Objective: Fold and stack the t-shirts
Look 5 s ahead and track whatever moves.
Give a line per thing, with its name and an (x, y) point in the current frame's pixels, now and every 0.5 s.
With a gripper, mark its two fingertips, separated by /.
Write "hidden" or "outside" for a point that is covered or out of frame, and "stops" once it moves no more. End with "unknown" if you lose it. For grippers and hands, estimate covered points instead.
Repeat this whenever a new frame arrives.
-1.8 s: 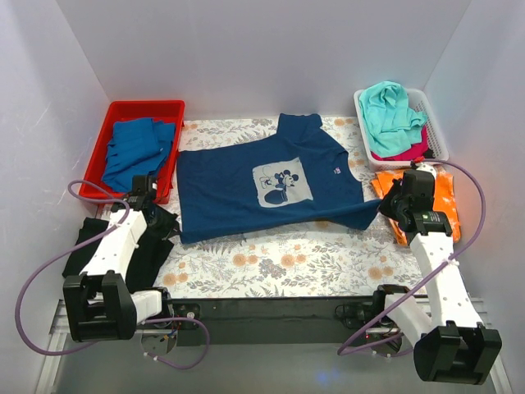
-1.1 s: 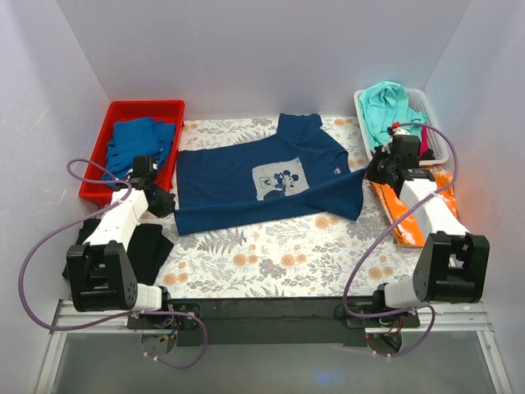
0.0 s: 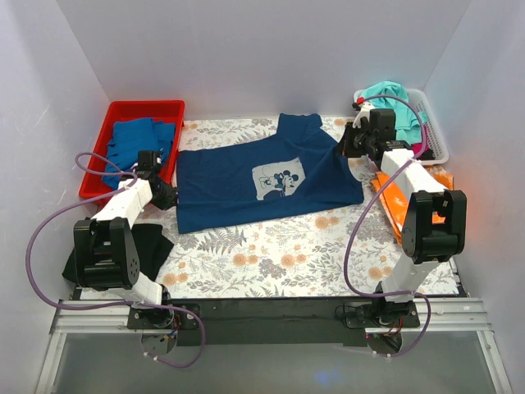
navy Mickey Mouse t-shirt: (268, 176) (267, 176) (267, 176) (267, 176) (267, 176) (267, 176) (268, 182) (268, 190) (269, 192) (272, 195) (281, 200)
robot's left gripper: (174, 204)/(175, 203) (174, 203)/(175, 202) (174, 210)/(174, 209) (168, 216)/(180, 200) (181, 206)/(193, 189) (193, 216)/(203, 201) (186, 223)/(197, 208) (170, 237)/(183, 222) (170, 211)/(183, 195) (171, 212)/(184, 196) (174, 212)/(187, 196)
robot's right gripper: (335, 149)/(335, 149) (330, 139)/(330, 139) (329, 136)/(329, 136) (326, 134)/(333, 135) (328, 166)/(334, 167) (326, 192)/(331, 193) (339, 209)/(343, 210) (352, 233)/(356, 234) (340, 213)/(344, 214) (350, 229)/(353, 230) (356, 212)/(360, 213)

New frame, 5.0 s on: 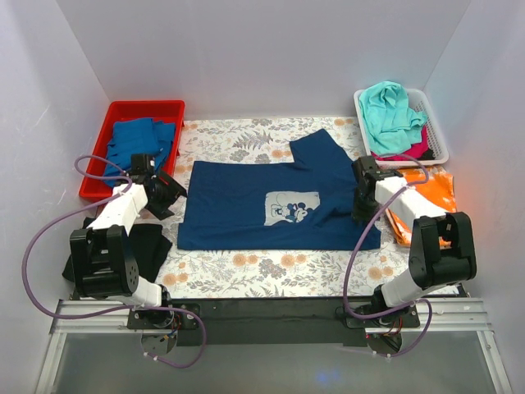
robot's right gripper: (358, 225)/(362, 225) (336, 187)/(341, 188) (331, 195)/(336, 195) (341, 201)/(341, 201) (347, 223)/(347, 223) (342, 249)/(343, 249) (341, 240)/(344, 240) (336, 240)/(339, 240) (337, 247)/(341, 247) (337, 245)/(341, 245) (337, 245)/(337, 245)

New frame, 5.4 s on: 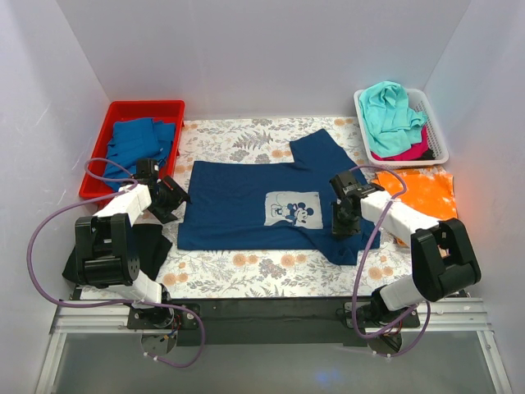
robot's right gripper: (338, 238)/(338, 238) (335, 216)/(335, 216) (318, 190)/(318, 190) (309, 185)/(309, 185) (303, 194)/(303, 194) (310, 193)/(316, 192) (345, 176)/(351, 176) (335, 184)/(341, 185) (337, 194)/(338, 194) (340, 196)/(340, 196) (340, 196)/(343, 196)

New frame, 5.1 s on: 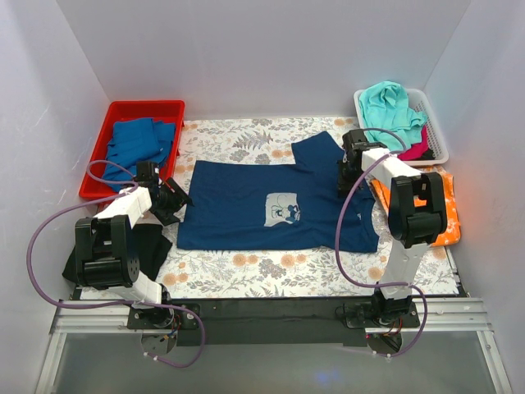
robot's right gripper: (340, 196)/(343, 197) (341, 199)/(341, 199) (344, 186)/(344, 186) (342, 189)/(344, 189) (341, 197)/(342, 197) (340, 199)/(340, 199) (342, 189)/(342, 189) (339, 195)/(342, 195) (340, 197)/(340, 197) (342, 187)/(342, 187) (341, 185)/(343, 185)

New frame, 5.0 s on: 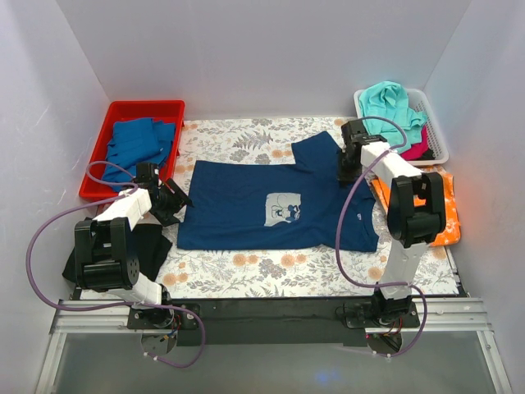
navy Mickey Mouse t-shirt: (281, 201) (281, 201) (281, 201) (281, 204) (280, 211) stops
robot's left gripper: (179, 220)/(192, 206) (179, 214)/(192, 200) (189, 232)/(201, 218) (188, 240)/(200, 224) (183, 251)/(194, 235) (175, 224)/(187, 208) (185, 177)/(197, 165) (191, 173)/(203, 163) (191, 177)/(202, 170) (192, 176)/(194, 174) (191, 176)/(197, 172)
robot's right gripper: (341, 185)/(343, 185) (336, 200)/(344, 201) (337, 234)/(344, 234) (342, 242)/(347, 243) (353, 259)/(356, 260) (352, 231)/(356, 231) (330, 184)/(334, 184) (326, 178)/(329, 178) (325, 179)/(328, 180) (322, 173)/(325, 173) (321, 154)/(324, 154)

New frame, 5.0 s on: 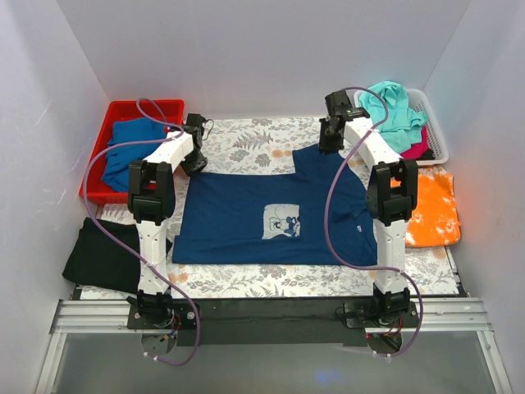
navy Mickey Mouse t-shirt: (280, 213) (280, 213) (280, 213) (280, 213) (280, 213) (280, 213) (280, 213) (280, 212) (279, 205) (282, 196) (280, 200)
robot's left gripper: (190, 176)/(197, 172) (192, 166)/(199, 161) (194, 171)/(201, 166) (194, 174)/(201, 170) (195, 174)/(196, 173) (196, 174)/(197, 174) (196, 174)/(197, 174) (197, 173)/(198, 173) (199, 156)/(200, 155) (196, 158)/(197, 158) (191, 163)/(192, 163)
robot's right gripper: (320, 153)/(324, 153) (321, 158)/(324, 159) (322, 163)/(324, 163) (322, 164)/(324, 164) (321, 159)/(323, 159) (331, 148)/(334, 149) (328, 143)/(336, 143) (330, 141)/(330, 141) (343, 130)/(343, 130) (350, 117)/(350, 117) (357, 137)/(357, 137)

